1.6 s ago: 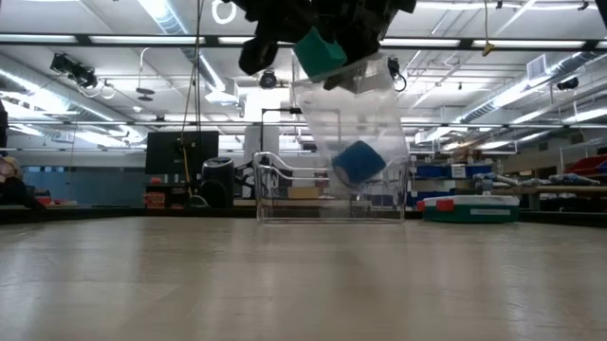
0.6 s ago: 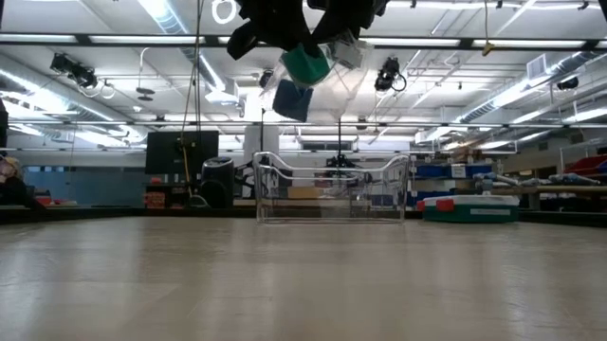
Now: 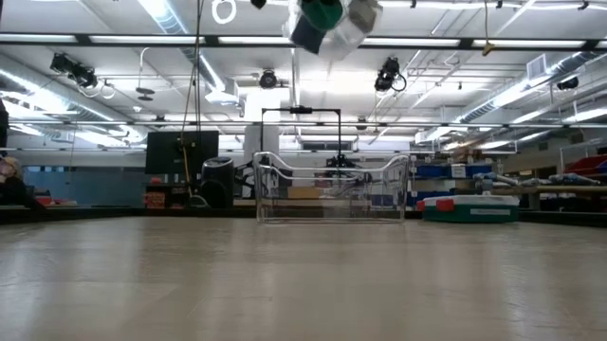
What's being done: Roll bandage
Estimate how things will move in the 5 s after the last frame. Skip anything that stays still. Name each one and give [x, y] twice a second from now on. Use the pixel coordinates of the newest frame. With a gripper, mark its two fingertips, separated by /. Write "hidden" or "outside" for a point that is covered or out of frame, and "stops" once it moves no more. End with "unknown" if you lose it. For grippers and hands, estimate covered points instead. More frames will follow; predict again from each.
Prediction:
blue bandage roll: [309, 33] [317, 21] [318, 14] [313, 13] [308, 12] [306, 14] [320, 29] [373, 6] [362, 16] [365, 10] [354, 10]
clear plastic zip bag: [332, 19] [333, 12] [331, 8] [326, 6] [320, 5] [317, 5] [328, 13] [373, 0] [362, 4] [365, 1] [354, 2]

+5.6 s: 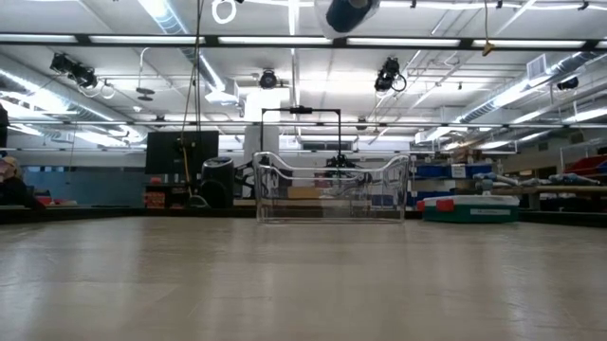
blue bandage roll: [347, 11] [344, 13] [346, 9] [347, 2] [348, 6] [351, 4] [356, 1] [351, 10] [350, 1] [347, 15] [339, 31]
clear plastic zip bag: [347, 2] [345, 3] [345, 2] [344, 0] [346, 1] [350, 0] [354, 0] [348, 1] [348, 0] [346, 4] [340, 12]

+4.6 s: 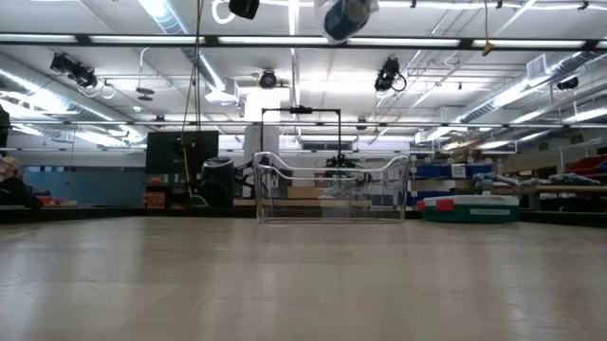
blue bandage roll: [346, 18] [337, 34] [332, 37] [328, 38] [325, 39] [328, 40] [335, 43] [337, 44] [318, 50] [306, 52] [306, 50]
clear plastic zip bag: [345, 5] [339, 14] [337, 15] [333, 16] [330, 17] [331, 18] [336, 20] [339, 21] [325, 25] [315, 26] [316, 25]

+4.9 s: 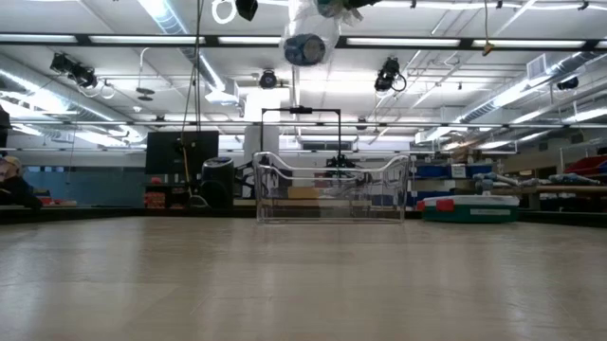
blue bandage roll: [304, 50] [313, 51] [321, 51] [329, 55] [329, 71] [313, 79] [321, 76] [313, 64] [316, 60] [324, 58] [337, 60]
green bandage roll: [330, 0] [332, 0] [333, 1] [335, 3] [334, 10] [329, 18] [334, 16] [335, 10] [336, 7] [338, 5] [344, 10]
clear plastic zip bag: [315, 25] [321, 26] [327, 27] [334, 31] [334, 43] [322, 50] [328, 47] [322, 38] [325, 35] [330, 33] [341, 36]
right gripper: [343, 8]/[348, 4] outside outside outside outside outside [365, 7]/[368, 3] [363, 12]/[366, 8] [361, 11]/[364, 7] [359, 9]/[363, 5] [363, 10]/[368, 6]

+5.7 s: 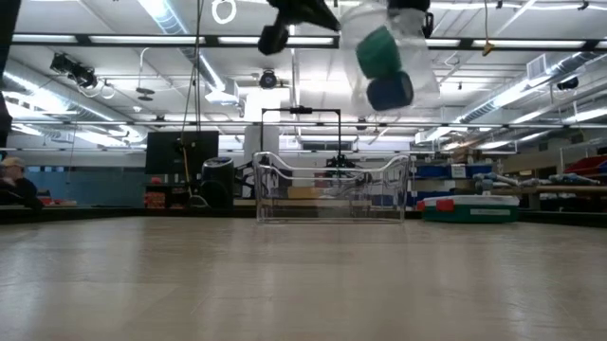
blue bandage roll: [390, 91] [383, 97] [375, 103] [346, 102] [318, 100] [325, 76] [332, 52] [336, 36] [338, 35] [340, 35] [340, 28]
green bandage roll: [378, 53] [385, 53] [377, 63] [353, 64] [329, 66] [336, 44] [343, 23] [347, 9] [348, 7] [351, 7] [355, 4]
clear plastic zip bag: [389, 61] [392, 61] [385, 66] [359, 66] [332, 66] [336, 45] [339, 24] [342, 11] [343, 10] [346, 10] [348, 6]
left gripper: [339, 30]/[340, 26] [356, 34]/[358, 28] [350, 26]/[353, 21] [342, 21]/[345, 16] [334, 16]/[337, 11] outside outside outside outside outside outside
right gripper: [401, 30]/[411, 30] [414, 35]/[423, 35] [411, 37]/[420, 37] outside outside outside outside [393, 8]/[393, 1] [391, 2]/[395, 0] outside outside

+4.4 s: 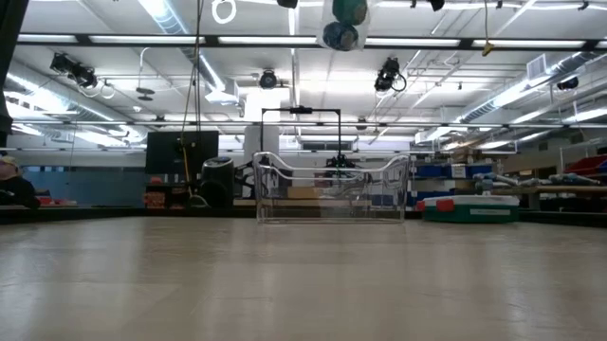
blue bandage roll: [340, 36] [340, 29] [360, 25] [374, 38] [334, 48] [322, 47] [320, 54] [323, 44] [331, 24] [340, 17] [349, 17]
green bandage roll: [350, 8] [354, 4] [370, 1] [370, 7] [327, 16] [314, 15] [311, 21] [312, 15] [316, 1] [325, 0] [331, 1]
clear plastic zip bag: [345, 10] [347, 7] [365, 5] [377, 13] [334, 21] [321, 21] [319, 26] [324, 19] [335, 6] [343, 3] [350, 4]

